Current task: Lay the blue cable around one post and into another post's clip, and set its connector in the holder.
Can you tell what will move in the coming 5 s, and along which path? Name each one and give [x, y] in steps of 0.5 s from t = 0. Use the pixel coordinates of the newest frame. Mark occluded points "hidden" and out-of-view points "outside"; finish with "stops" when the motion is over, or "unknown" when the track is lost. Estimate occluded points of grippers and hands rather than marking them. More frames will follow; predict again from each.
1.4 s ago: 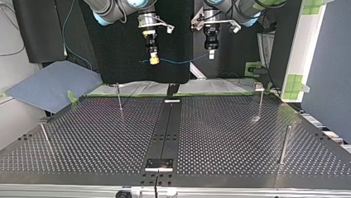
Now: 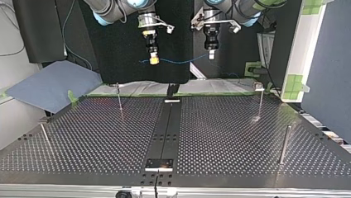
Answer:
blue cable: [189, 61] [189, 61] [189, 61] [193, 57] [193, 58] [193, 62] [193, 75] [202, 80] [214, 91] [226, 102] [239, 114]
robot's left gripper: [211, 58] [211, 58] [211, 57] [212, 55] [212, 55] [214, 59] [219, 72] [234, 79] [256, 90] [276, 101] [296, 113]
robot's right gripper: [154, 60] [154, 60] [154, 60] [162, 53] [161, 55] [158, 60] [156, 74] [160, 83] [167, 91] [174, 100] [182, 114]

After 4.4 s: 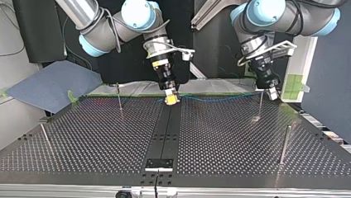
blue cable: [224, 99] [236, 112] [248, 122] [257, 129] [265, 135] [266, 142] [262, 145] [256, 139] [250, 136] [245, 132] [244, 129]
robot's left gripper: [274, 98] [291, 111] [317, 126] [348, 144] outside outside [335, 157] [330, 151] [318, 144] [305, 136] [281, 118]
robot's right gripper: [172, 98] [181, 111] [184, 121] [186, 123] [193, 127] [191, 134] [186, 134] [184, 132] [179, 127] [177, 117] [171, 109]

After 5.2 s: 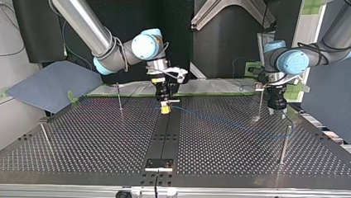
blue cable: [244, 127] [236, 121] [230, 118] [224, 114] [219, 114] [212, 117] [205, 116] [202, 113] [202, 110] [204, 108] [208, 111]
robot's left gripper: [278, 115] [286, 125] [283, 123] [283, 124] [281, 124] [279, 124] [278, 124] [277, 124] [277, 124] [277, 124] [273, 123]
robot's right gripper: [166, 107] [152, 98] [134, 91] [122, 81] [111, 76] [97, 88] [83, 82] [74, 67] [64, 65] [73, 69] [82, 72]

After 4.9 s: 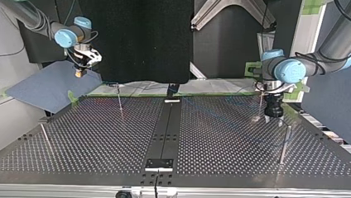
blue cable: [207, 110] [209, 113] [211, 114] [212, 116] [213, 118] [214, 118] [214, 118] stops
robot's left gripper: [274, 123] [266, 123] [264, 113] [254, 106] [250, 100] [245, 94] [249, 89] [254, 92] [250, 93] [235, 90] [229, 85]
robot's right gripper: [81, 72] [84, 72] [85, 72] [87, 72] stops

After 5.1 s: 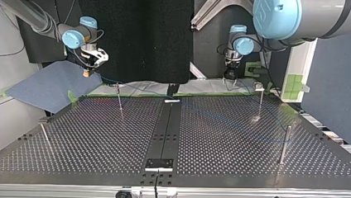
blue cable: [215, 115] [199, 99] [167, 67] [167, 69] [167, 71] [167, 74] [167, 81] [171, 88] [183, 82] [195, 76] [207, 70]
robot's left gripper: [229, 84] [231, 88] [240, 92] [239, 90] [230, 89] [223, 90] [212, 89] [198, 87] [187, 89] [187, 87] [195, 91]
robot's right gripper: [89, 72] [89, 72] [89, 72] [91, 73] [98, 79] [101, 94] [111, 103] [123, 112] [145, 107] [169, 95] [190, 79]

